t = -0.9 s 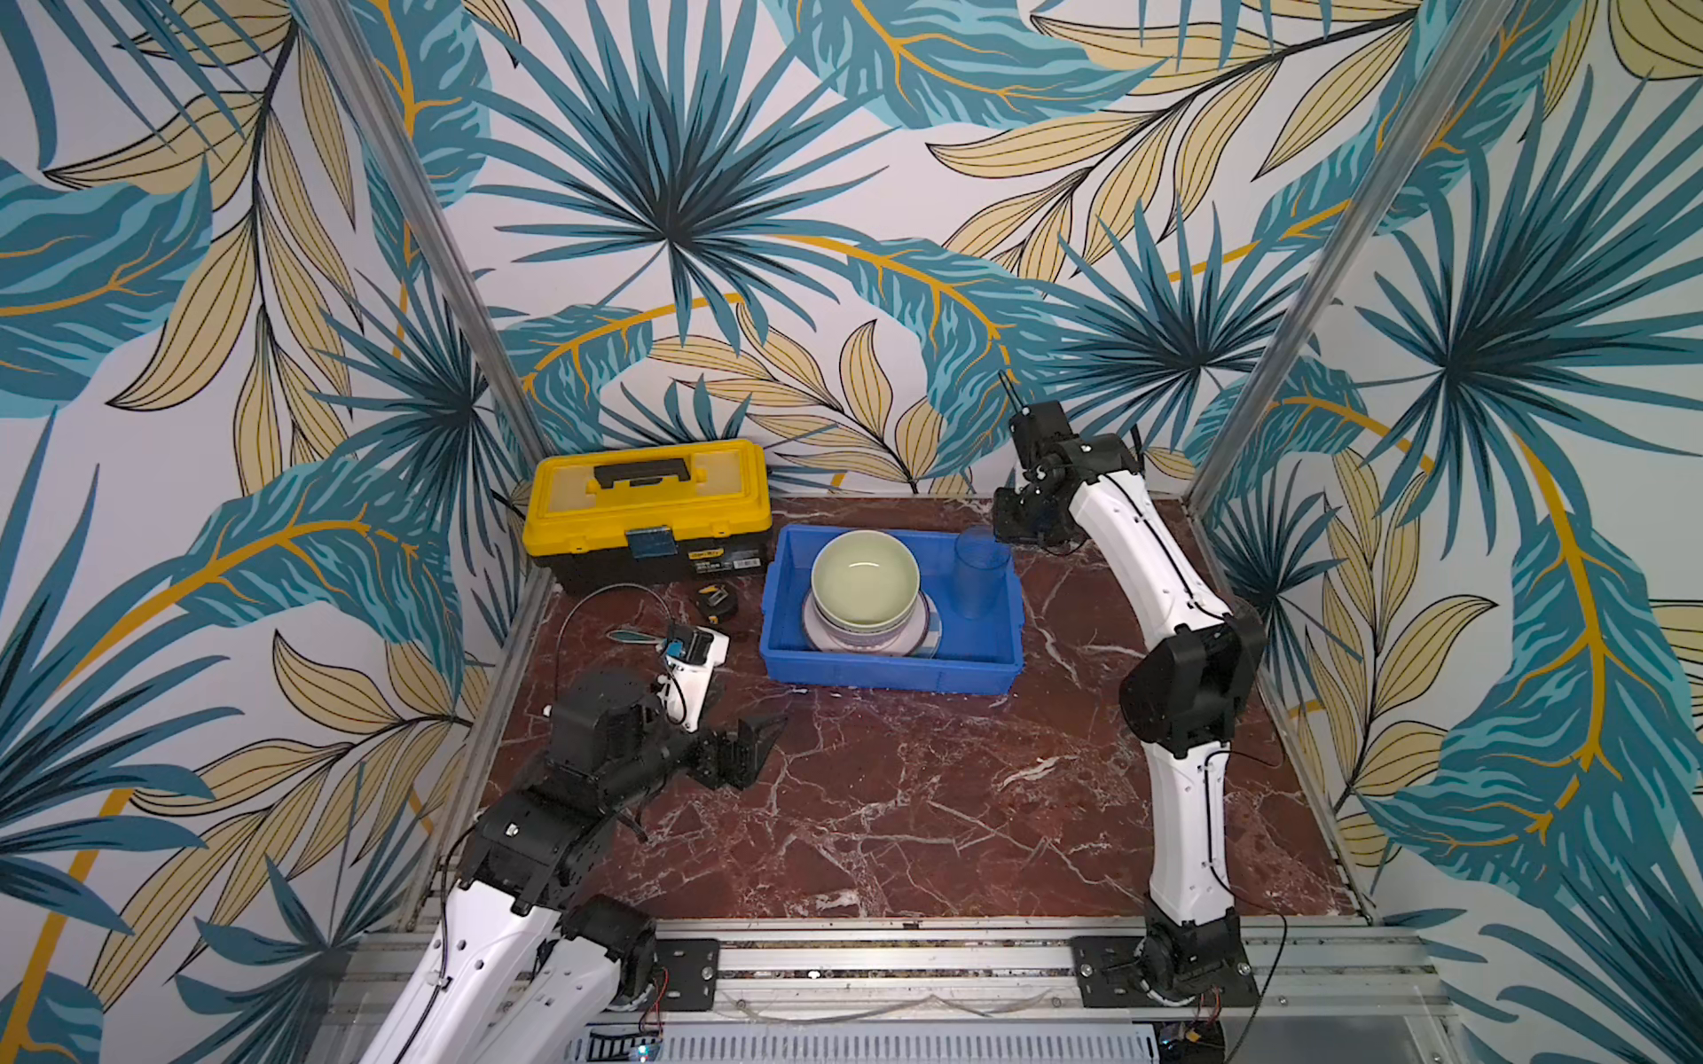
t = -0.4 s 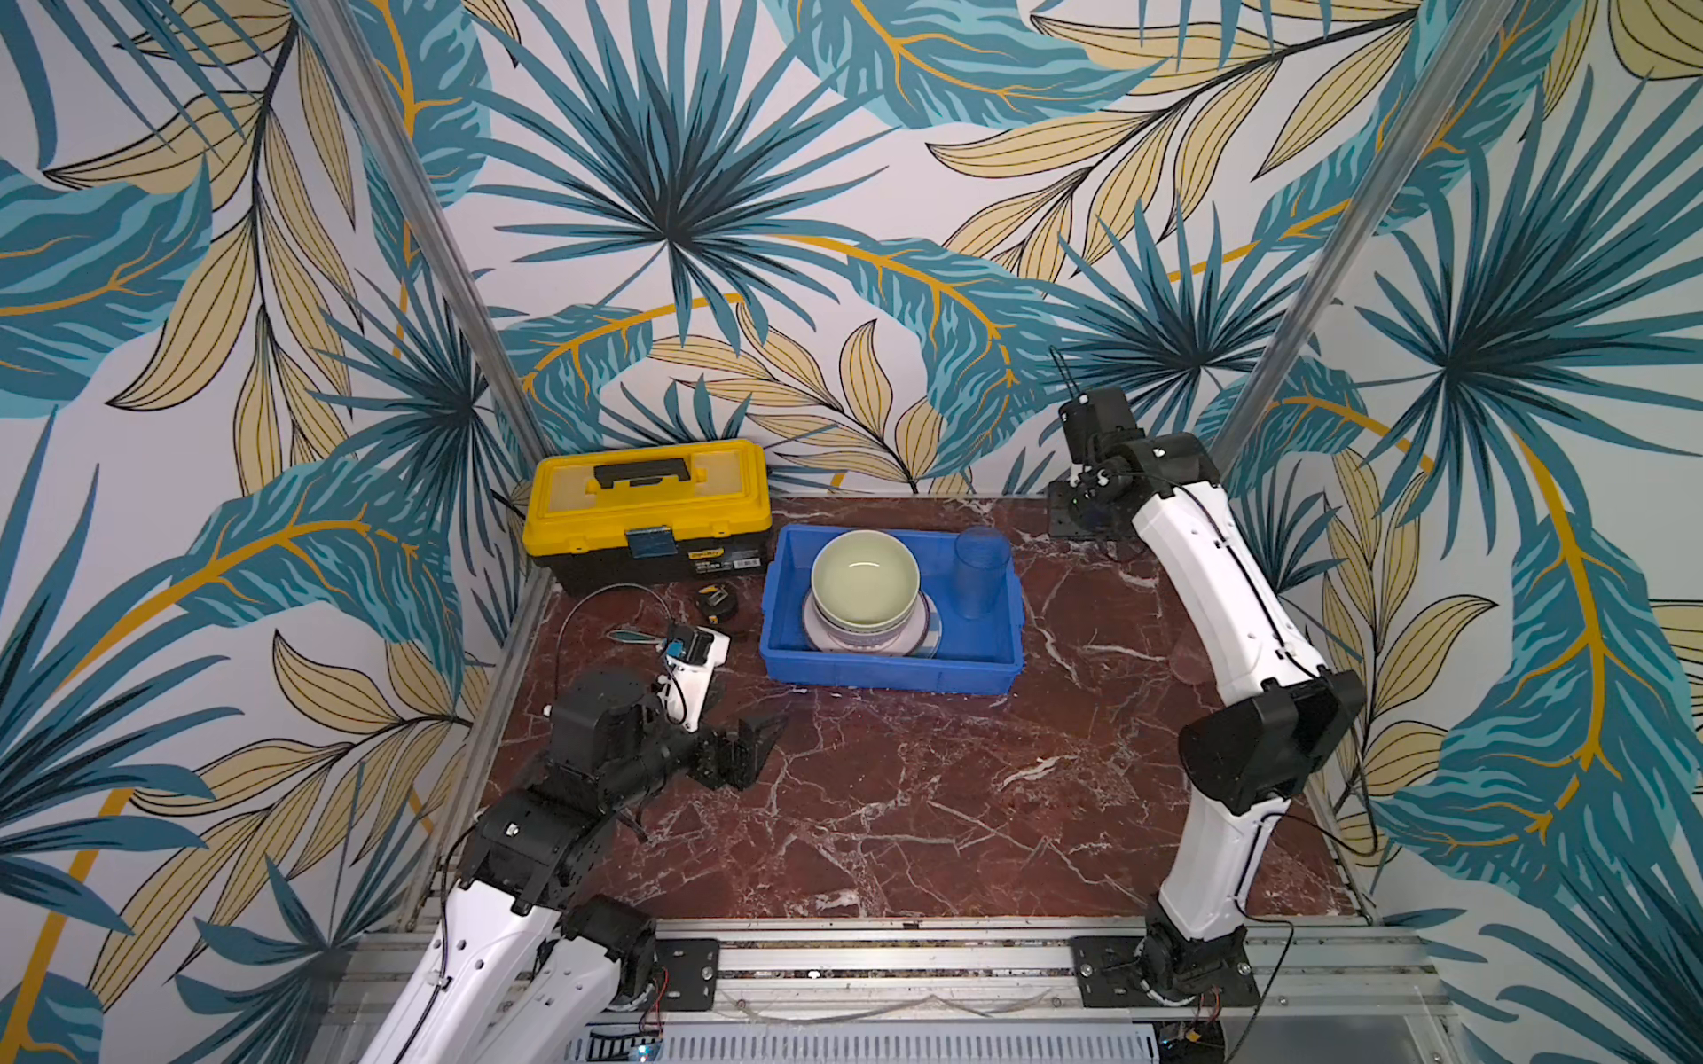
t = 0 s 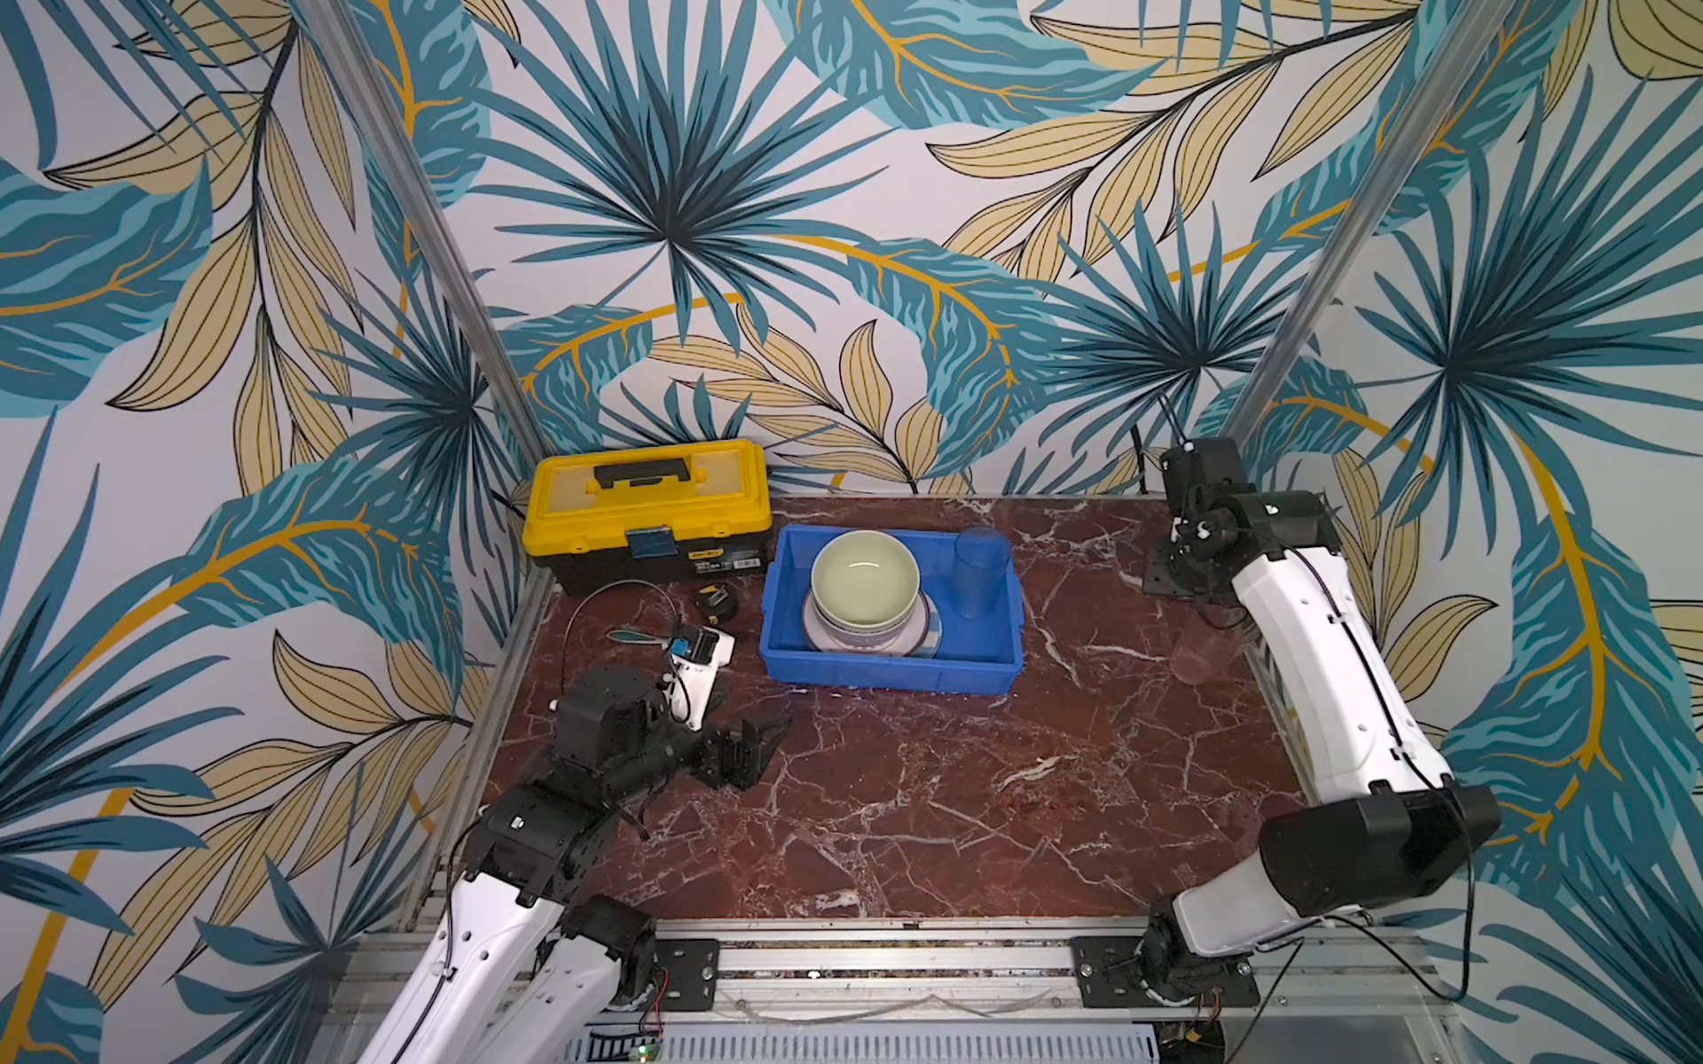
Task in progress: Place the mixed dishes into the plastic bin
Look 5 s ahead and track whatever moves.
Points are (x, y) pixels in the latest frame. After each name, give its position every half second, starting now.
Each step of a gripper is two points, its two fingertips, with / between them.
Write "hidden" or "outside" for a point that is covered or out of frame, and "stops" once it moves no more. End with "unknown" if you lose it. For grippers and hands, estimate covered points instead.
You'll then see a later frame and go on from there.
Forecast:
translucent pink cup: (1203, 652) (1203, 652) (1203, 652) (1203, 652) (1203, 652) (1203, 652) (1186, 640) (1156, 619) (1103, 595) (1036, 597) (1001, 607)
robot's right gripper: (1165, 581)/(1205, 584) (1203, 638)/(1229, 644) (1198, 617)/(1221, 623) (1199, 614)/(1218, 619) (1190, 618)/(1204, 623) (1195, 624)/(1197, 625) (1188, 625)/(1190, 625) (1147, 593)/(1149, 593) (1100, 561)/(1102, 561) (1021, 567)/(1023, 566) (987, 580)/(989, 580)

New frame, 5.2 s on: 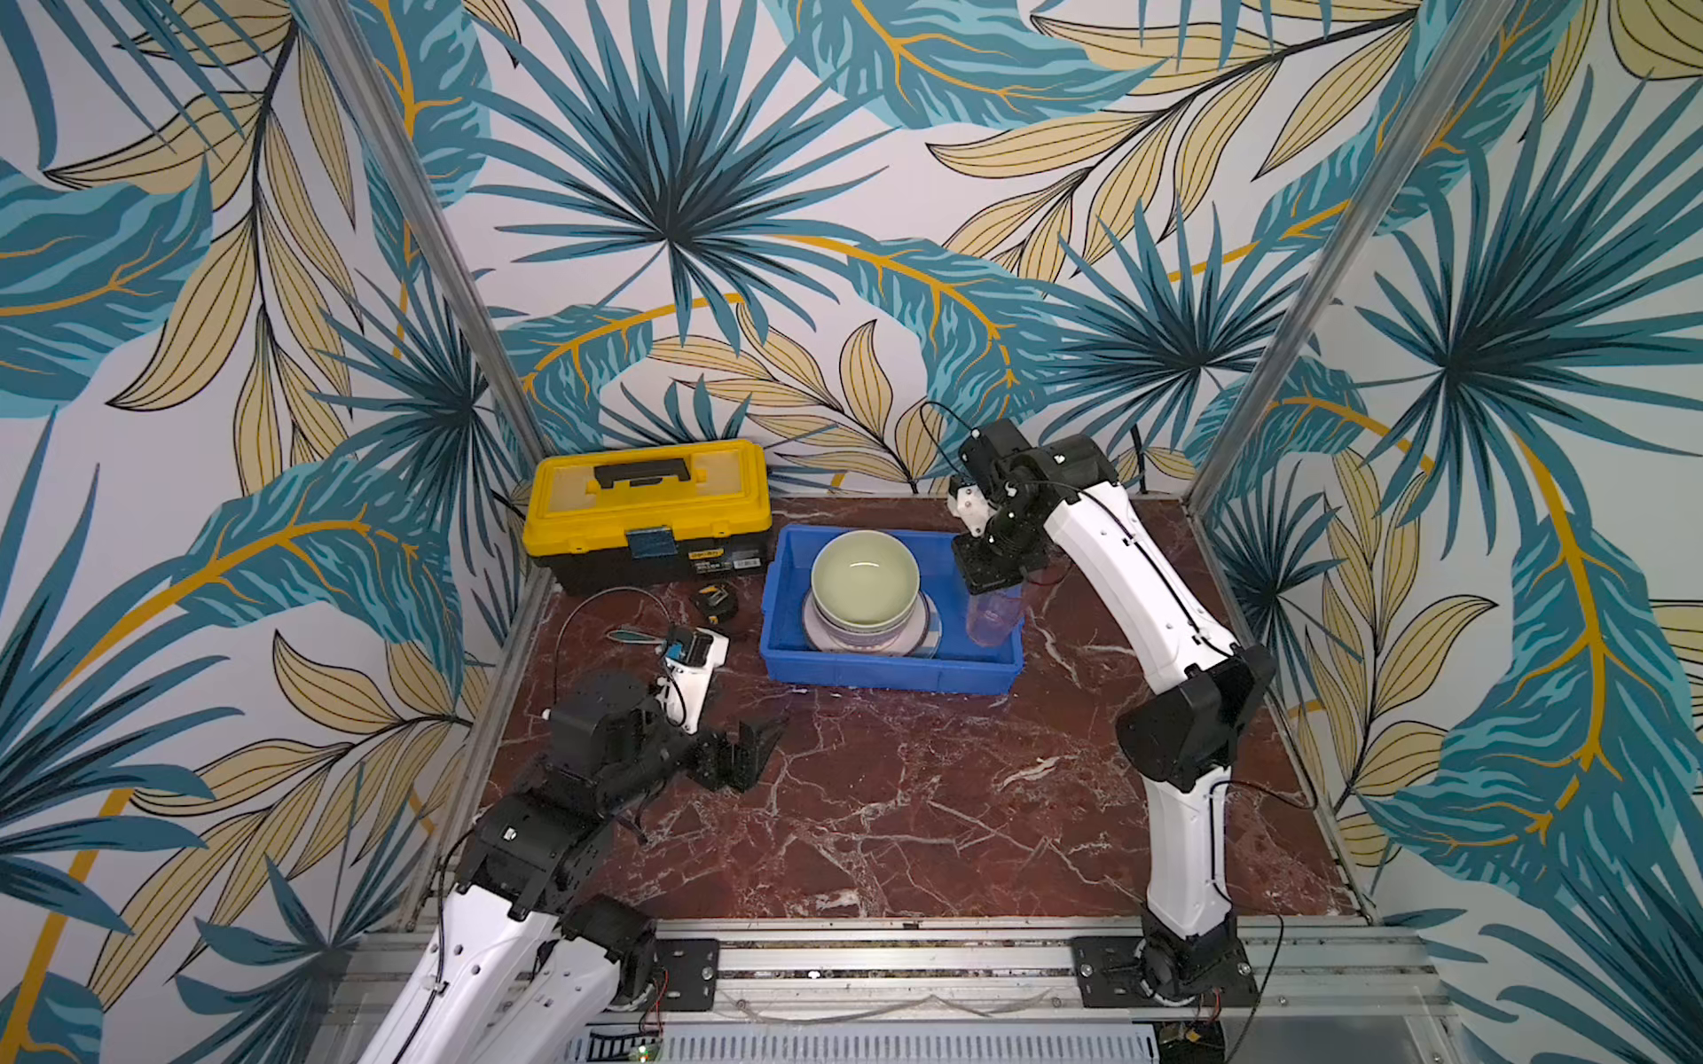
robot's left gripper: (727, 688)/(788, 720) (727, 688)/(788, 719) (727, 688)/(788, 719) (726, 688)/(788, 719) (726, 688)/(788, 719) (724, 687)/(787, 717) (706, 683)/(775, 707) (644, 660)/(724, 660) (612, 692)/(690, 683) (583, 696)/(659, 678) (610, 638)/(680, 629)
robot's right gripper: (976, 587)/(978, 586) (963, 624)/(965, 624) (959, 624)/(961, 623) (954, 626)/(963, 624) (952, 617)/(978, 612) (959, 587)/(1000, 579) (1021, 579)/(1091, 567) (1088, 617)/(1165, 626) (1112, 635)/(1187, 652) (1104, 643)/(1174, 658) (1106, 629)/(1175, 646)

